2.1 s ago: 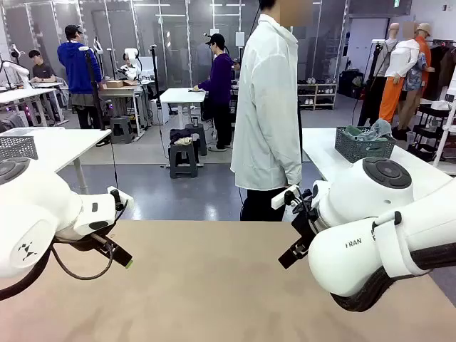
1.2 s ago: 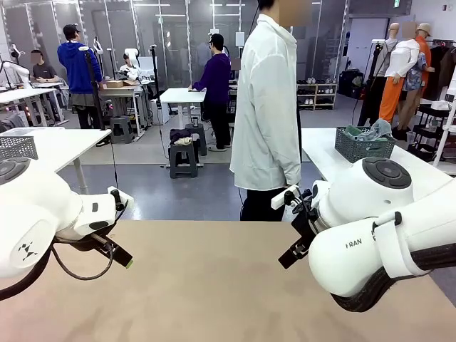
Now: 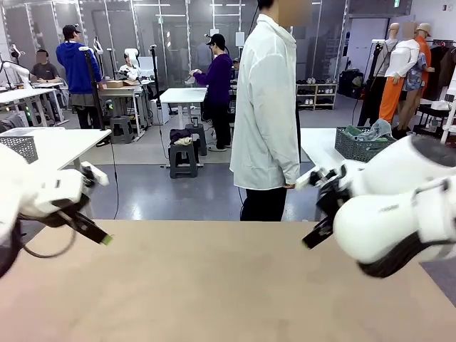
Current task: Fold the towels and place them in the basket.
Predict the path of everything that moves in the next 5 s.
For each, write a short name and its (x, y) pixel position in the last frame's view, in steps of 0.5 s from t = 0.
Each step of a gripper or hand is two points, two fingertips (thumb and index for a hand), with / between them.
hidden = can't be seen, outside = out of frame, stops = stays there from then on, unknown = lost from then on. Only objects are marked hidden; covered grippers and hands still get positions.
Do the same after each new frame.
dark perforated basket: (364, 145) (364, 145) (364, 145) (364, 145) (364, 145) (364, 145) (364, 145) (364, 145) (364, 145) (360, 134) (358, 107)
green towel: (361, 141) (361, 141) (361, 141) (361, 141) (361, 141) (361, 141) (361, 141) (361, 141) (361, 141) (357, 130) (354, 103)
beige towel: (368, 138) (368, 138) (368, 138) (368, 138) (368, 138) (368, 138) (368, 138) (368, 138) (368, 138) (360, 125) (348, 94)
blue-grey towel: (373, 132) (373, 132) (373, 132) (373, 132) (373, 132) (373, 132) (373, 132) (373, 132) (373, 132) (363, 119) (346, 88)
hand on the left: (294, 186)/(288, 189) (296, 185)/(289, 188) (296, 178)/(290, 182) (297, 172)/(291, 176) (315, 166)/(310, 172) (337, 161)/(332, 167) (354, 162)/(350, 169) (368, 154)/(365, 161) (381, 143)/(380, 150) (371, 128)/(371, 136) (363, 98)/(366, 104)
robot's left gripper: (108, 242)/(89, 226) (12, 215)/(2, 195) outside outside outside outside outside outside outside outside outside
robot's right gripper: (326, 228)/(303, 246) (404, 186)/(386, 204) outside outside outside outside outside outside outside (453, 75)/(451, 102) outside

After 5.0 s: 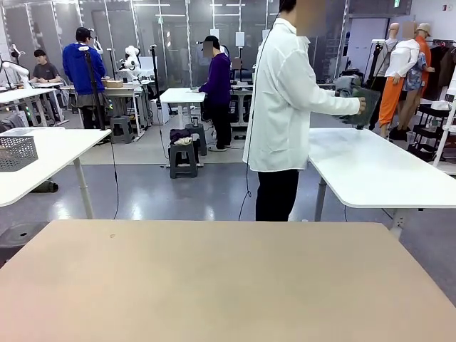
dark perforated basket: (358, 107) (361, 95) (365, 90) (362, 113) (366, 146) (410, 163) (414, 168) (418, 172) stops
green towel: (354, 103) (341, 120) (335, 130) stops
beige towel: (348, 94) (340, 123) (338, 130) (338, 130) hidden (338, 130) stops
blue-grey towel: (346, 88) (332, 133) (332, 134) (332, 134) hidden (332, 134) stops
hand on the left: (363, 98)/(366, 104) (366, 89)/(371, 94) (369, 83)/(373, 89) (363, 109)/(369, 114) (342, 145)/(345, 152) (296, 186)/(292, 193) (295, 190)/(289, 197) (299, 196)/(291, 202) (313, 205)/(305, 210) (306, 194)/(299, 200) (309, 162)/(304, 167)
hand on the right: (338, 92)/(342, 94) (339, 85)/(343, 87) (342, 83)/(347, 84) (353, 96)/(357, 99) (365, 127)/(371, 125) (383, 141)/(390, 138) (363, 147)/(371, 145) (342, 150)/(350, 148) (324, 140)/(328, 134) outside (322, 120)/(330, 116)

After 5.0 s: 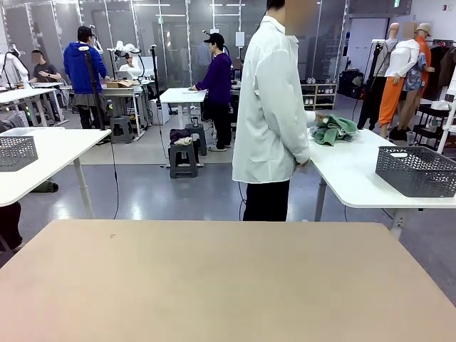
green towel: (336, 128) (336, 93) (284, 146) (232, 176) (216, 188) (209, 196) (205, 237) (202, 287) stops
hand on the left: (309, 162)/(304, 167) (318, 135)/(316, 143) (291, 127)/(289, 135) (213, 154)/(216, 161) (176, 144)/(175, 154) (149, 124)/(143, 137) (149, 169)/(144, 182) (157, 229)/(155, 242) (161, 233)/(160, 246) (178, 226)/(176, 236) (208, 217)/(204, 223)
hand on the right: (322, 120)/(330, 116) (333, 72)/(339, 68) (279, 98)/(284, 104) (263, 135)/(259, 144) (269, 135)/(263, 144) (281, 126)/(274, 134) (274, 172)/(269, 182) (262, 232)/(260, 244) (256, 236)/(257, 248) (263, 214)/(266, 223) (279, 182)/(286, 188)
robot's right gripper: outside outside outside outside outside outside outside outside outside outside (447, 50)/(453, 70)

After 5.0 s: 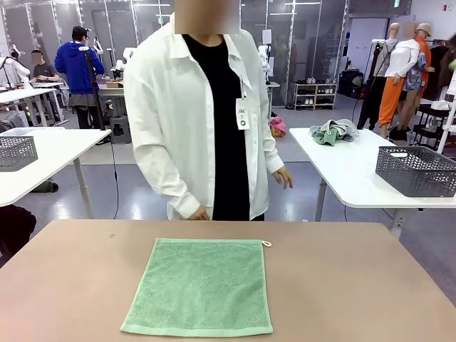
beige towel: (338, 130) (338, 130) hidden hidden hidden (340, 105) (324, 135) (325, 138) (341, 129) (367, 124) (348, 157)
hand on the left: (208, 217)/(204, 223) (242, 212)/(235, 219) (296, 175)/(291, 182) (301, 176)/(296, 183) (304, 177)/(300, 183) outside (334, 118)/(336, 123) (348, 124)/(349, 132) (368, 101)/(370, 109) (368, 108)/(368, 117) (340, 151)/(336, 160)
hand on the right: (279, 182)/(286, 188) (286, 166)/(292, 170) outside outside outside (338, 86)/(345, 84) (330, 108)/(336, 111) (325, 104)/(332, 106) (343, 96)/(351, 97) (345, 92)/(352, 93) outside
robot's left gripper: outside outside/(28, 184) (17, 279)/(46, 239) (18, 276)/(47, 237) (64, 281)/(84, 244) (114, 323)/(126, 287) (124, 338)/(135, 298) (131, 339)/(143, 300) outside/(141, 308) (119, 338)/(133, 303) outside/(131, 309)
robot's right gripper: (447, 50)/(453, 70) (333, 152)/(342, 182) (315, 200)/(322, 236) (315, 199)/(322, 234) (297, 217)/(302, 252) (275, 265)/(273, 301) (267, 292)/(264, 331) (265, 298)/(265, 338) (263, 310)/outside (263, 318)/outside (264, 320)/outside

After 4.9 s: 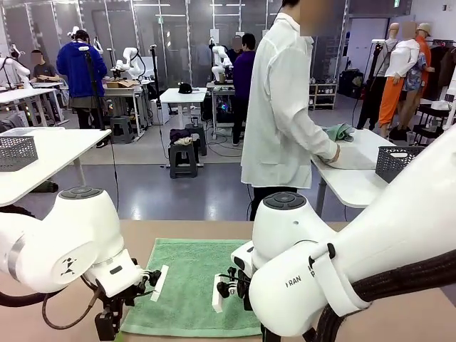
green towel: (202, 287) (202, 287) (202, 287) (202, 287) (202, 287) (202, 287) (200, 289) (198, 288) (198, 288) (198, 286) (199, 277)
beige towel: (348, 157) (347, 157) (346, 157) (346, 157) (346, 157) (346, 157) (345, 155) (342, 148) (339, 142) (340, 147) (339, 152)
hand on the left: (338, 151)/(334, 160) (349, 152)/(345, 161) (359, 152)/(356, 161) (369, 152)/(366, 161) (356, 153)/(353, 164) (336, 153)/(332, 163) (314, 167)/(308, 176) (307, 176)/(302, 183) (307, 175)/(302, 182) (306, 174)/(301, 181) outside
hand on the right: outside outside outside outside outside (330, 142)/(335, 145) (330, 144)/(335, 142) (334, 131)/(339, 128) (338, 123)/(345, 121) (343, 134)/(351, 135) (342, 148)/(352, 150)
robot's left gripper: (117, 341)/(131, 307) (120, 340)/(130, 313) (123, 334)/(132, 309) (125, 330)/(132, 313) (126, 327)/(132, 311) (127, 325)/(132, 314) (128, 322)/(129, 319) (125, 322)/(126, 319) (125, 319)/(126, 316) (126, 313)/(127, 311) (135, 279)/(136, 277)
robot's right gripper: (264, 319)/outside (264, 323)/outside (263, 322)/outside (263, 327)/outside (263, 327)/outside (263, 328)/outside (263, 333)/(263, 333) (263, 329)/(263, 329) (263, 328)/(263, 328) (263, 326)/(263, 326) (258, 287)/(258, 287)

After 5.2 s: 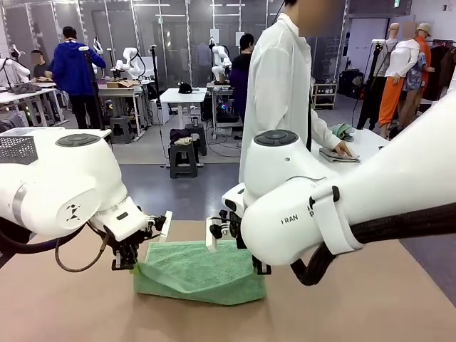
green towel: (199, 273) (200, 269) (200, 268) (199, 266) (199, 260) (199, 256) stops
beige towel: (339, 154) (339, 154) (339, 154) hidden hidden hidden (357, 173) (361, 179) (365, 183) stops
hand on the left: outside outside (340, 150)/(338, 157) outside outside outside (368, 172)/(373, 176) (371, 179)/(372, 186) (369, 185)/(367, 194) (348, 185)/(343, 193) (326, 185)/(320, 193)
robot's left gripper: (135, 271)/(135, 268) (133, 261)/(133, 259) (133, 262)/(133, 260) (141, 248)/(142, 246) (144, 237)/(145, 236) (148, 236)/(148, 234) (145, 237)/(145, 235) (148, 241)/(149, 231) (150, 231)/(151, 217) (135, 216)/(142, 201) (100, 216)/(109, 202)
robot's right gripper: (257, 274)/(257, 275) (261, 258)/(261, 258) (260, 258)/(260, 258) (253, 246)/(253, 246) (248, 234)/(248, 234) (251, 234)/(251, 234) (255, 233)/(255, 234) (254, 227)/(255, 235) (253, 211)/(254, 227) (266, 216)/(254, 228) (267, 217)/(256, 229)

